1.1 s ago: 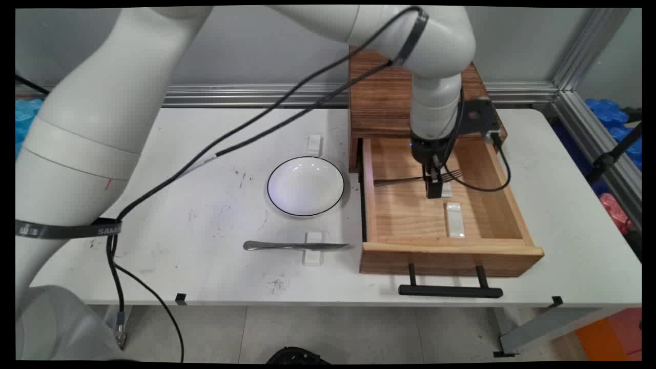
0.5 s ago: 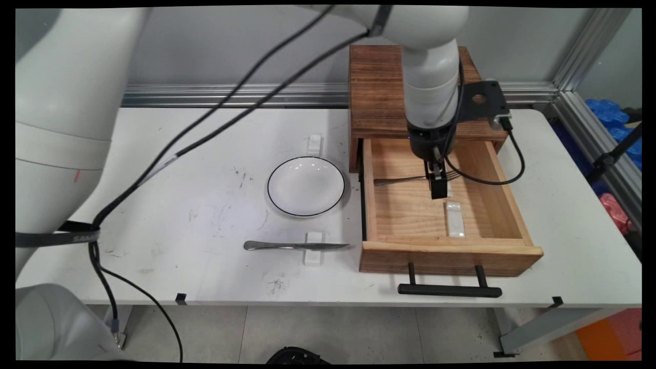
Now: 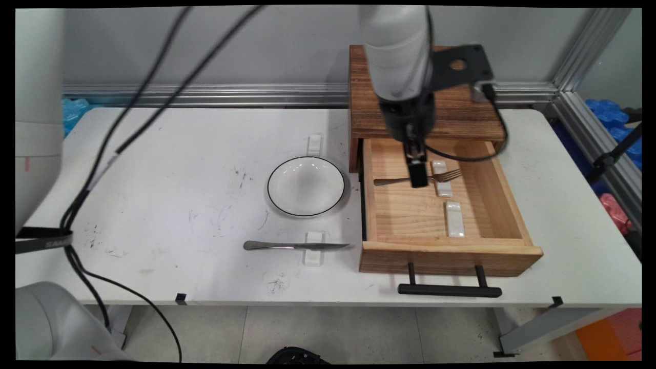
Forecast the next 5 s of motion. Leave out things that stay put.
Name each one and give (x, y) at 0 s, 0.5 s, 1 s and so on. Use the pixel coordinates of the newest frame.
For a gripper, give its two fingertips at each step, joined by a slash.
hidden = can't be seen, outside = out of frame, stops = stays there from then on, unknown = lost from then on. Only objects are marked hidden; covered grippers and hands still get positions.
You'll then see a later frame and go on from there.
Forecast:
silver table knife: (297, 246) (297, 246) (297, 246) (297, 246) (297, 246) (297, 246) (297, 246) (297, 246) (297, 246) (285, 239) (272, 232)
black robot gripper: (419, 186)/(416, 154) (365, 198)/(366, 162) (310, 210)/(315, 170) (270, 228)/(280, 185) (267, 251)/(278, 209) (272, 264)/(281, 223) (281, 268)/(287, 227) (287, 265)/(292, 230) (293, 251)/(295, 242) (279, 245)/(282, 237) (265, 239)/(268, 231)

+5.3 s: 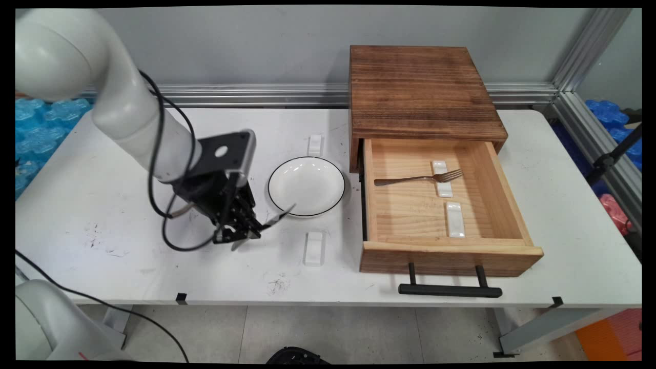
silver table knife: (263, 228) (259, 209) (268, 196) (312, 177) (369, 156) (424, 150) (439, 167) (434, 189) (429, 204) (431, 214) (434, 219)
black robot gripper: (256, 235)/(259, 228) (252, 219)/(255, 210) (261, 206)/(264, 197) (306, 190)/(308, 181) (361, 170)/(362, 161) (409, 170)/(409, 160) (429, 186)/(427, 175) (430, 203)/(428, 191) (427, 217)/(425, 204) (432, 224)/(430, 212) (439, 232)/(437, 214)

